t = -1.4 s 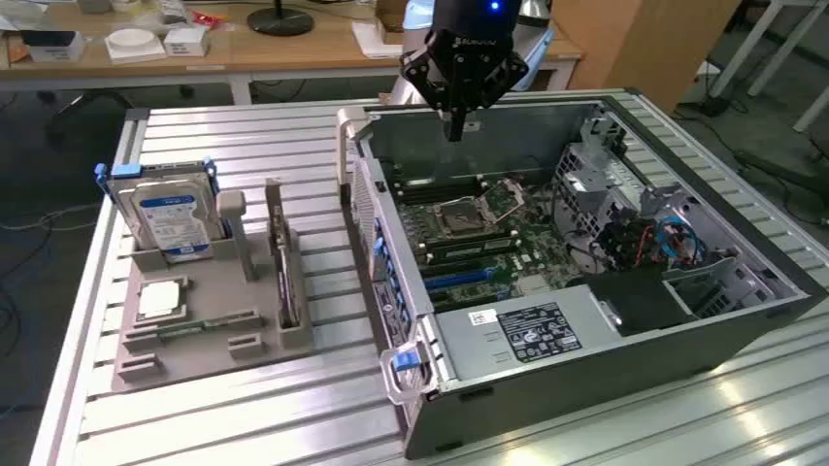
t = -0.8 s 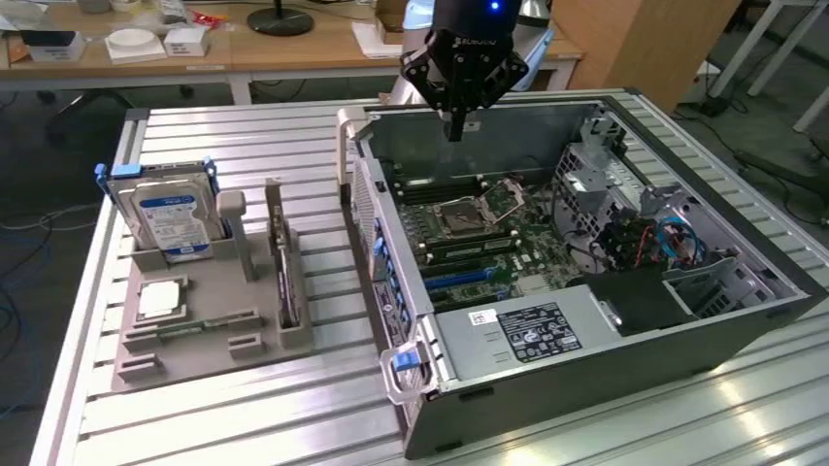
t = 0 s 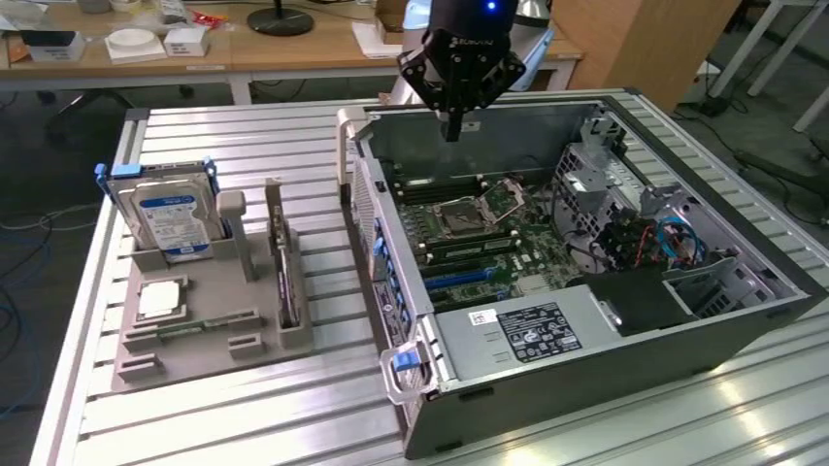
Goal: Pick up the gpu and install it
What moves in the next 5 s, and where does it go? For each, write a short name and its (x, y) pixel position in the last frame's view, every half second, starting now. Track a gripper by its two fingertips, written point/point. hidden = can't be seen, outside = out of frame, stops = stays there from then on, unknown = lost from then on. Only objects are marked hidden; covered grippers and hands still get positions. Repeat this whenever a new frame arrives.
gripper: (449, 137)/(448, 137) (443, 138)/(443, 138) (436, 138)/(436, 138) (429, 139)/(429, 139) (422, 140)/(422, 140) (415, 141)/(415, 141) (408, 142)/(408, 142) (401, 143)/(401, 143) (394, 144)/(393, 144) (387, 145)/(387, 145) (382, 146)/(382, 146)

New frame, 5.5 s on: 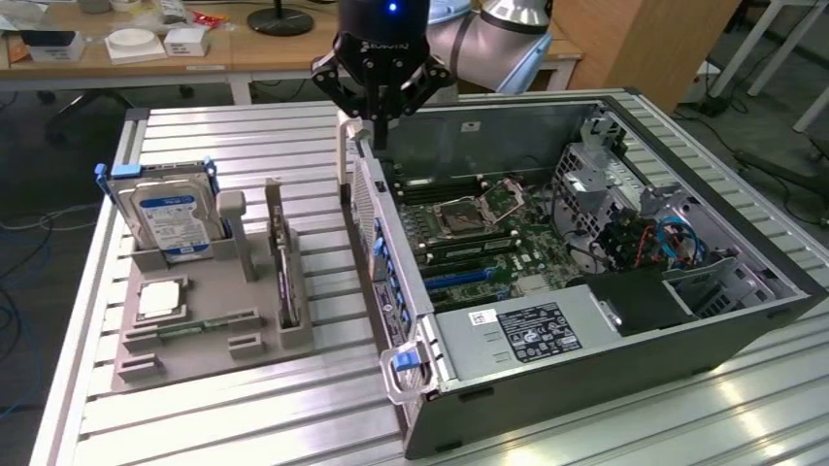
gripper: (377, 147)/(377, 147) (373, 148)/(372, 148) (368, 149)/(368, 149) (363, 150)/(363, 150) (357, 151)/(357, 151) (351, 152)/(351, 152) (345, 153)/(345, 153) (339, 154)/(338, 154) (331, 156)/(331, 156) (325, 157)/(325, 157) (319, 158)/(319, 158)

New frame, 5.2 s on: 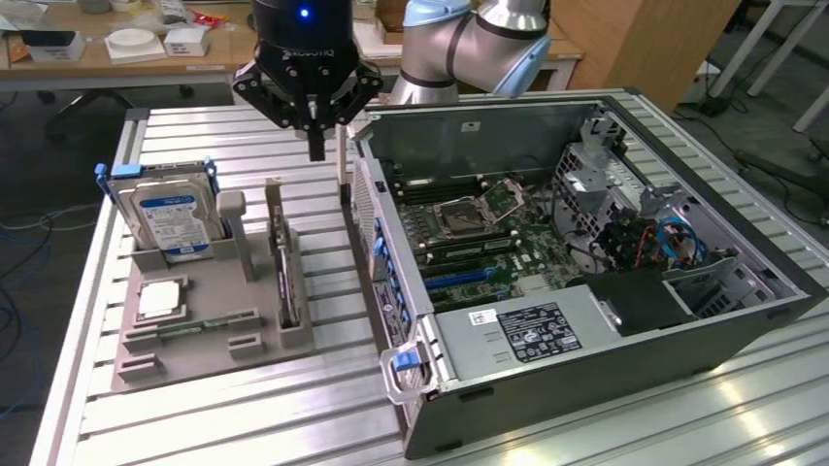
gripper: (317, 158)/(316, 158) (309, 159)/(309, 159) (302, 161)/(302, 161) (295, 162)/(294, 162) (287, 163)/(287, 163) (279, 165)/(279, 165) (272, 166)/(271, 166) (264, 168)/(263, 168) (256, 169)/(256, 169) (248, 171)/(248, 171) (248, 171)/(248, 171)

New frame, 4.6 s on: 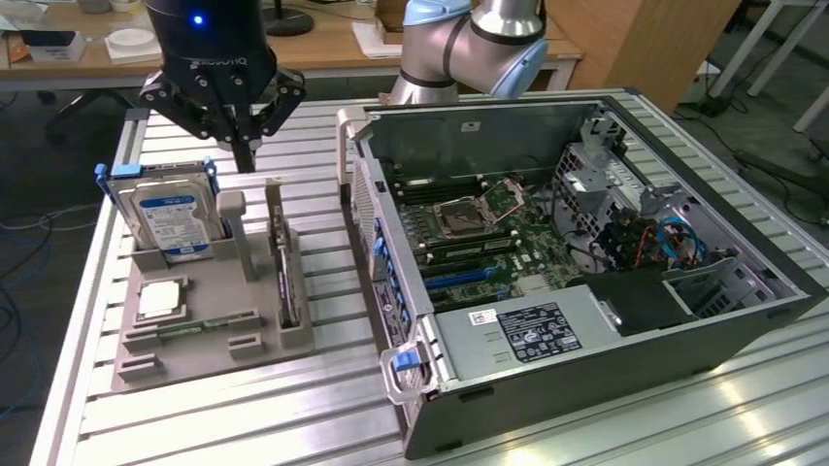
gripper: (248, 171)/(248, 171) (248, 171)/(248, 171) (248, 171)/(248, 171) (248, 171)/(248, 171) (258, 170)/(238, 172) (266, 169)/(229, 171) (276, 166)/(217, 170) (276, 166)/(217, 172) (276, 169)/(218, 176) (278, 177)/(220, 184) (279, 184)/(222, 191)

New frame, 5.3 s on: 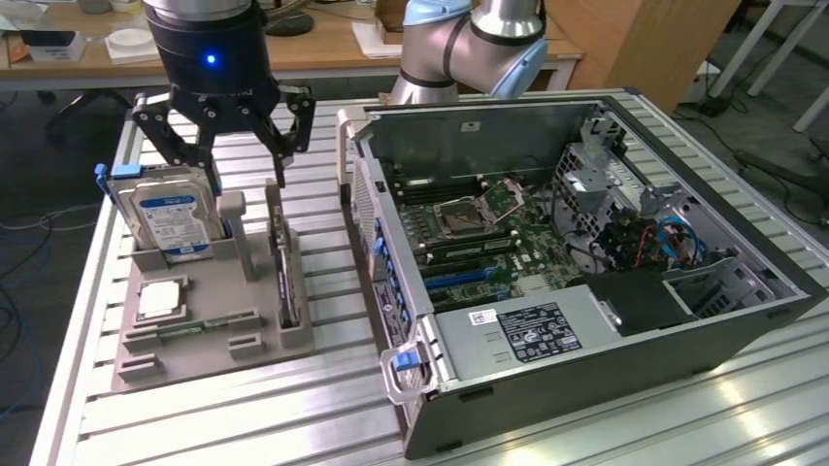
gripper: (279, 186)/(222, 193) (280, 189)/(223, 196) (280, 194)/(224, 201) (282, 200)/(226, 208) (287, 204)/(232, 211) (289, 209)/(235, 216) (290, 215)/(237, 222) (291, 220)/(239, 228) (292, 226)/(240, 233) (293, 231)/(242, 238) (294, 236)/(243, 244)

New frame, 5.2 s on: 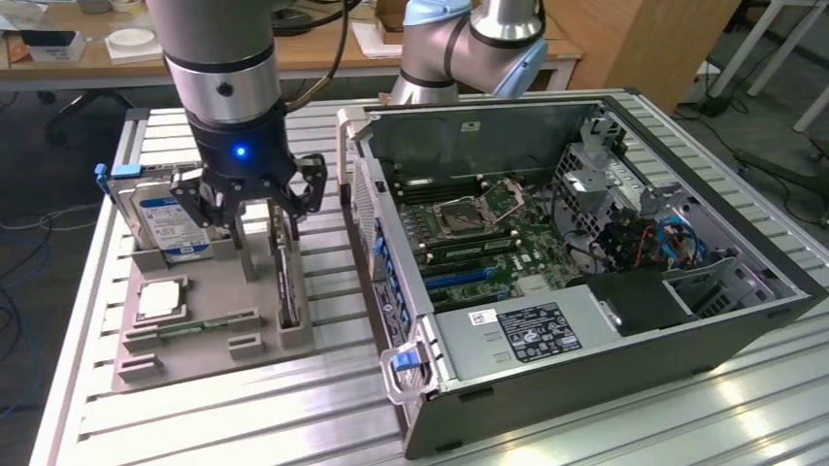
gripper: (294, 237)/(244, 245) (295, 242)/(245, 250) (296, 246)/(246, 254) (296, 250)/(247, 258) (297, 253)/(249, 262) (297, 258)/(250, 266) (298, 261)/(251, 270) (299, 265)/(252, 273) (300, 269)/(254, 277) stops

